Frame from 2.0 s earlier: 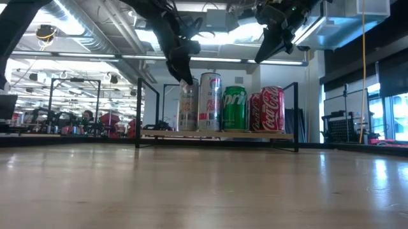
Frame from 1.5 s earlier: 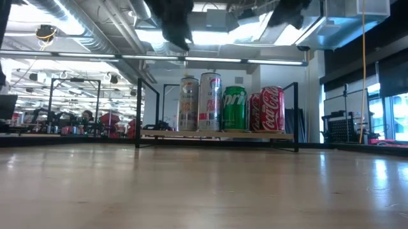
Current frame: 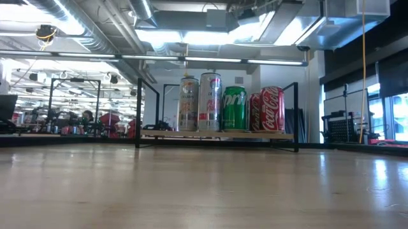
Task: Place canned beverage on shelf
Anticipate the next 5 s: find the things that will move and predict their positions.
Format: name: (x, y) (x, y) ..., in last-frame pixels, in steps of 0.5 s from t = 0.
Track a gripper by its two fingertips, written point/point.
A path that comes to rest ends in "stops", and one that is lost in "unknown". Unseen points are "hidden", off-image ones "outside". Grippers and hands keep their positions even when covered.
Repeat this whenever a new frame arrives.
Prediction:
silver and orange Celsius can: hidden hidden hidden hidden (305, 44) (247, 93) (231, 104) (226, 106) (226, 107) (226, 107) (225, 101)
robot's left gripper: outside outside outside outside outside (94, 5)/outside (101, 15)/outside (118, 13)/outside (199, 39)/(206, 10) (227, 73)/(242, 54) (229, 81)/(243, 67)
robot's right gripper: outside outside outside outside outside/(298, 14) (249, 66)/(242, 74) (239, 81)/(232, 86) (246, 36)/(235, 58) outside/(283, 7) (367, 12)/(341, 35) (365, 12)/(339, 36)

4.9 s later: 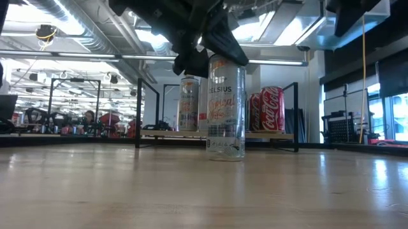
silver and orange Celsius can: (226, 107) (222, 78) (195, 63) (180, 79) (183, 94) (187, 100) stops
robot's left gripper: (228, 82)/(244, 66) (229, 76)/(240, 64) (194, 22)/(204, 8) (176, 60)/(187, 55) (184, 77)/(196, 73) (188, 84)/(199, 81) (188, 85)/(200, 81) (186, 69)/(200, 62) (175, 16)/(180, 4) (141, 11)/(141, 9) (140, 13)/(139, 11)
robot's right gripper: (366, 13)/(340, 36) (359, 16)/(335, 36) (349, 19)/(328, 36) (345, 19)/(326, 35) (342, 15)/(323, 33) (341, 15)/(322, 33) (341, 14)/(322, 32) (341, 12)/(322, 31) outside/(300, 18) (300, 23)/(299, 27) (323, 26)/(320, 30)

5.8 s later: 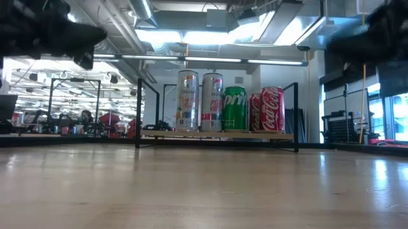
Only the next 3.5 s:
robot's left gripper: (106, 32)/(104, 31) (94, 38)/(92, 36) (88, 49)/(86, 47) stops
robot's right gripper: (333, 38)/(328, 43) (335, 54)/(330, 59) stops

